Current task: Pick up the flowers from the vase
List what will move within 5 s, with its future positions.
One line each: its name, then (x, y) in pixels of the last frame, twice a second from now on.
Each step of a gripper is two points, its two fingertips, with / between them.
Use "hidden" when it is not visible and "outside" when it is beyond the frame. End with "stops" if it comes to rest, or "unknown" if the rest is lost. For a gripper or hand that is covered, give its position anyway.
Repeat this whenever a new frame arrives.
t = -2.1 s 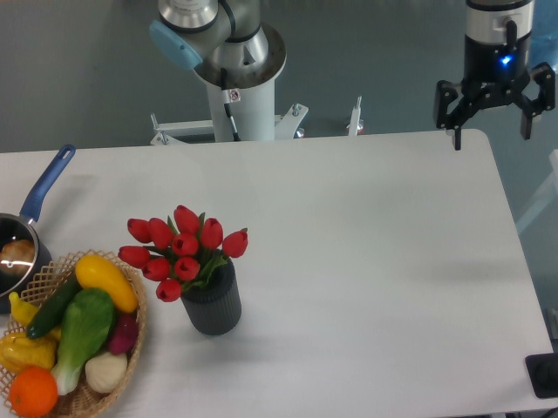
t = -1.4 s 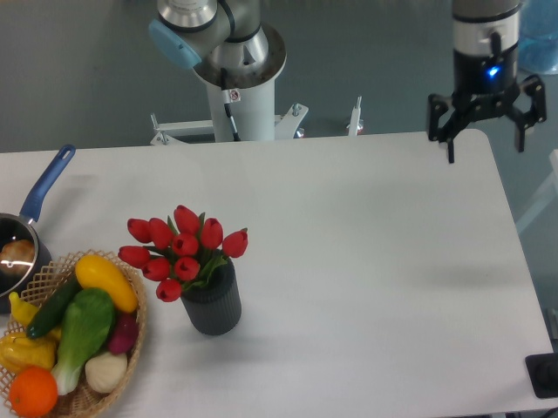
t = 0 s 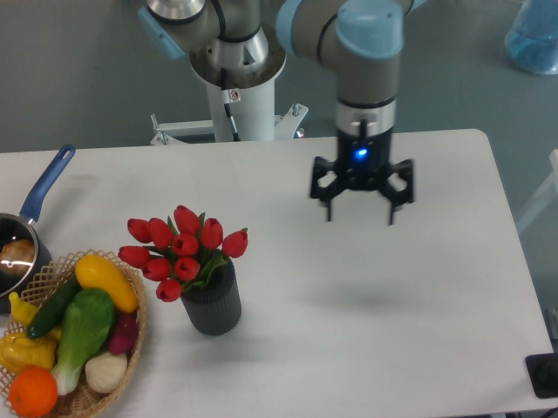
gripper: (387, 220)/(331, 217) (324, 221)/(270, 205) (273, 236)/(221, 209) (261, 234)/(216, 204) (244, 249)/(205, 213) (243, 267)/(204, 230) (234, 275)/(197, 236) (225, 275)/(189, 235) (218, 279)/(183, 237) (211, 281)/(177, 238) (204, 277)/(182, 250)

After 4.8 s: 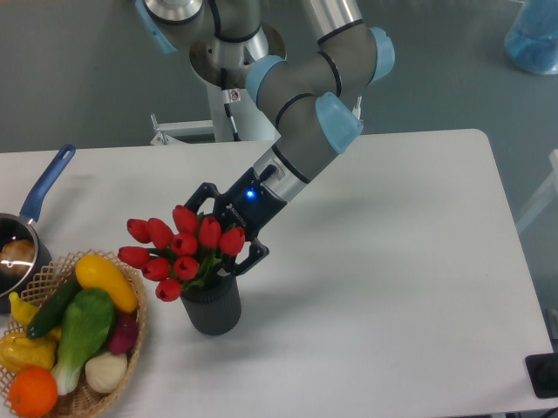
red tulip bouquet: (185, 254) (182, 252) (183, 254) (183, 253) (184, 236) (177, 214) (166, 188) (158, 168) (166, 153) (194, 141) (267, 137)
gripper: (204, 279)/(178, 246) (203, 275)/(186, 254) (204, 275)/(186, 254) (202, 273)/(186, 253) (202, 255)/(184, 235) (197, 241)/(177, 219) (186, 215)/(164, 193) (177, 201)/(155, 177) (180, 190)/(157, 166) (211, 171)/(192, 153) (276, 165)/(252, 146)

